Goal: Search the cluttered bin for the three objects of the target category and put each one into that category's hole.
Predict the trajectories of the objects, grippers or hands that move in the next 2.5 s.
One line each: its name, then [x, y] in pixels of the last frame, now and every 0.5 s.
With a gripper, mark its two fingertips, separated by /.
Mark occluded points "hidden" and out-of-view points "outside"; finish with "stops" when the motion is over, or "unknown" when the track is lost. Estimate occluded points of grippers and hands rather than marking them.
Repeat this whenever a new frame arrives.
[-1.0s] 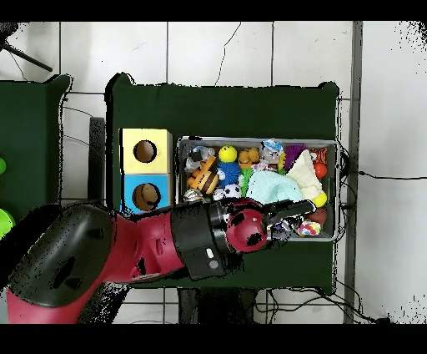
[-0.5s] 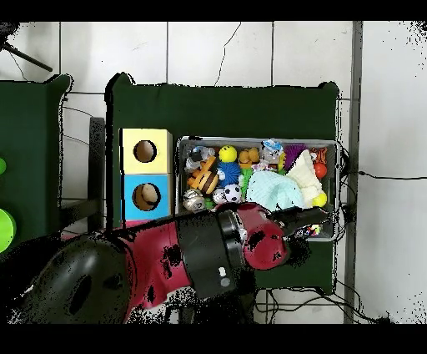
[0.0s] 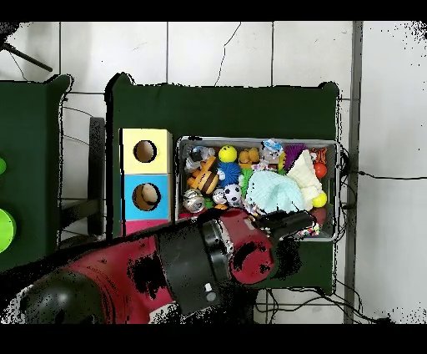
gripper: [309, 217]/[309, 217] [275, 215]/[275, 215] [262, 222]/[262, 222] [254, 228]/[254, 228] [248, 233]/[248, 233] [248, 234]/[248, 234]

